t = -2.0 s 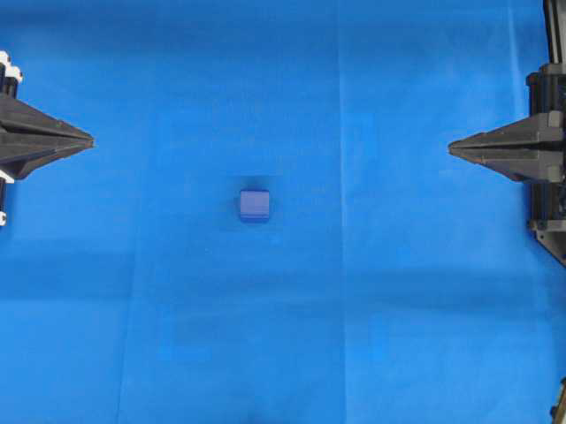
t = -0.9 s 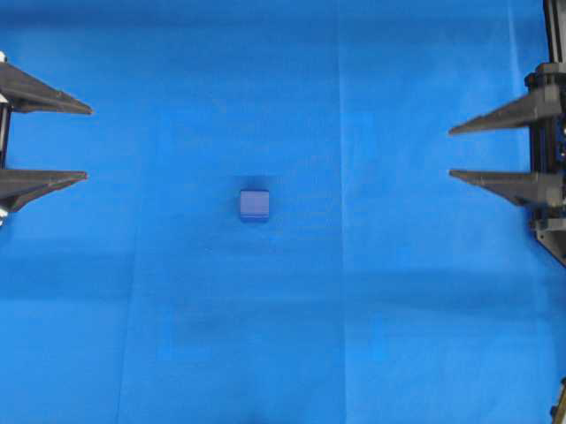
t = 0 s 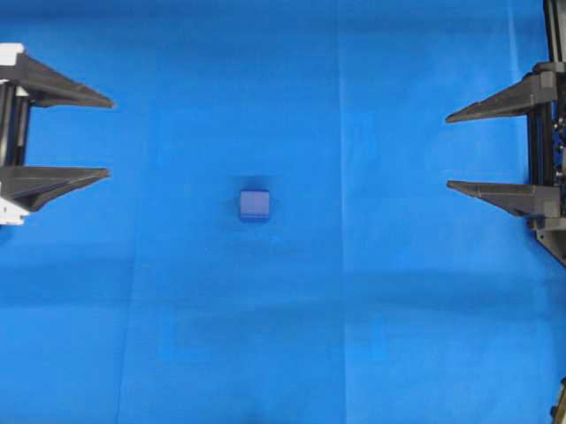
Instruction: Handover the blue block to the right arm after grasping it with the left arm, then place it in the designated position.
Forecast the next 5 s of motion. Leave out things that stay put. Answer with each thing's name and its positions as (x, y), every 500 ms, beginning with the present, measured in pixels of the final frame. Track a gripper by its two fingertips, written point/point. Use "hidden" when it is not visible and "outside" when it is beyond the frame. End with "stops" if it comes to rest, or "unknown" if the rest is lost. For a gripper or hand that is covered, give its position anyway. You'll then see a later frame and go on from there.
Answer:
robot's left gripper: (112, 95)/(102, 182) (233, 92)/(228, 181) (299, 117)/(298, 198) (285, 143)/(284, 218) (267, 151)/(264, 225) (270, 153)/(268, 226) (271, 152)/(269, 226) (271, 153)/(269, 226) (273, 153)/(271, 226) (266, 170)/(265, 235) (262, 181)/(263, 240)
robot's right gripper: (459, 192)/(452, 110) (459, 191)/(453, 108) (459, 191)/(453, 108) (459, 191)/(452, 107) (457, 191)/(450, 108) (453, 192)/(446, 110) (452, 193)/(446, 110) (453, 192)/(446, 110) (453, 192)/(446, 110) (452, 193)/(445, 110) (445, 195)/(438, 114)

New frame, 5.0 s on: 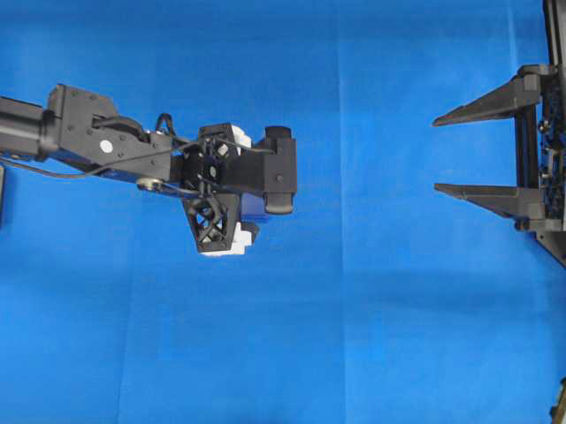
blue block: (255, 205) (255, 205) (255, 205) (255, 206) (248, 204) (236, 196) (232, 186) (228, 178) (227, 177) (230, 176) (242, 175)
robot's left gripper: (262, 181)/(263, 240) (264, 193)/(264, 248) (264, 194)/(265, 249) (262, 205)/(262, 236) (250, 203)/(250, 234) (249, 190)/(248, 225) (248, 178)/(246, 218) (244, 169)/(242, 211) (243, 168)/(241, 210) (244, 167)/(242, 209) (264, 166)/(262, 208)

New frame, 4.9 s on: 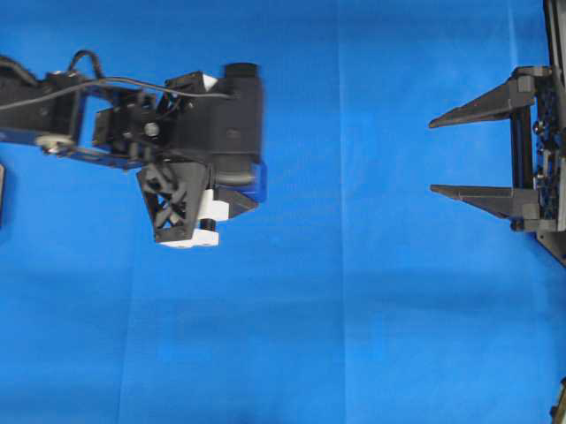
blue block: (243, 176) (220, 159) (193, 136) (188, 132) (187, 132) (187, 133) (187, 134) (187, 135) stops
robot's left gripper: (261, 167)/(260, 209) (232, 139)/(229, 185) (210, 114)/(207, 162) (207, 111)/(204, 160) (207, 112)/(204, 160) (207, 113)/(204, 161) (207, 116)/(203, 164) (207, 117)/(203, 165) stops
robot's right gripper: (440, 196)/(434, 116) (443, 195)/(437, 111) (444, 194)/(438, 109) (448, 189)/(457, 100) (441, 179)/(461, 131) (441, 176)/(460, 135) (441, 177)/(461, 135) (441, 179)/(460, 137) (429, 179)/(445, 137) (352, 183)/(351, 144) (265, 192)/(248, 155)

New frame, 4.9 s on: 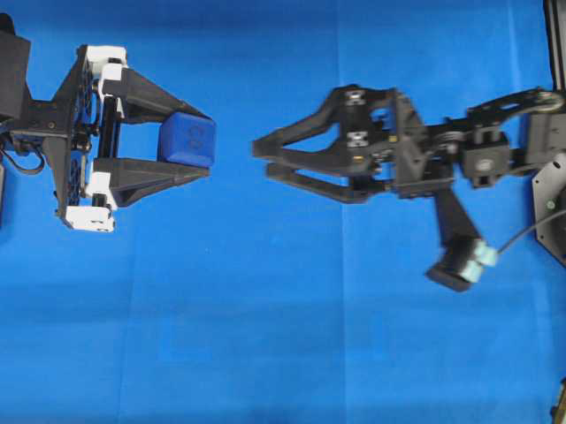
blue block: (187, 140) (186, 139) (185, 138) (185, 137) (186, 137) (185, 138) (185, 139) (217, 138) (254, 132) (292, 125) (314, 123)
robot's left gripper: (207, 121)/(203, 169) (207, 121)/(203, 169) (206, 121)/(202, 169) (206, 121)/(202, 168) (206, 123)/(202, 170) (207, 115)/(199, 194) (206, 111)/(198, 196) (203, 111)/(196, 196) (201, 110)/(192, 195) stops
robot's right gripper: (274, 193)/(258, 155) (211, 188)/(185, 149) (195, 187)/(166, 149) (193, 167)/(174, 143) (193, 166)/(174, 142) (193, 165)/(174, 141) (193, 165)/(174, 141) (219, 166)/(202, 141) (278, 160)/(267, 134) (302, 152)/(293, 123) (319, 163)/(314, 110)

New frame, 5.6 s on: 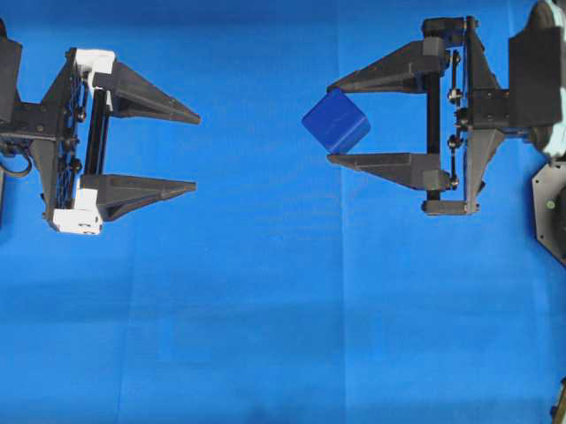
blue block: (336, 121) (336, 121) (337, 120) (338, 118) (343, 123) (357, 141) (357, 141) (348, 147) (308, 174) (268, 187) (254, 197)
robot's right gripper: (335, 152)/(335, 99) (335, 151)/(335, 99) (335, 151)/(336, 98) (335, 148)/(337, 97) (337, 151)/(342, 103) (346, 167)/(354, 124) (347, 167)/(354, 124) (344, 170)/(352, 127) (296, 198)/(302, 161) (255, 208)/(260, 176) (242, 218)/(247, 187)

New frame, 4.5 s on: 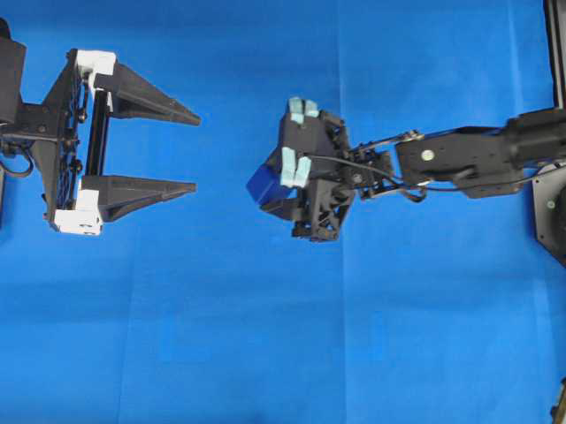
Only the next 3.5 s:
blue block: (269, 186) (254, 197) (254, 197) (263, 198) (278, 199) stops
robot's right gripper: (256, 208)/(262, 175) (242, 218)/(247, 187) (242, 218)/(247, 187) (241, 229)/(249, 177) (241, 221)/(250, 168) (271, 193)/(283, 132) (329, 163)/(342, 94) (366, 153)/(378, 82)

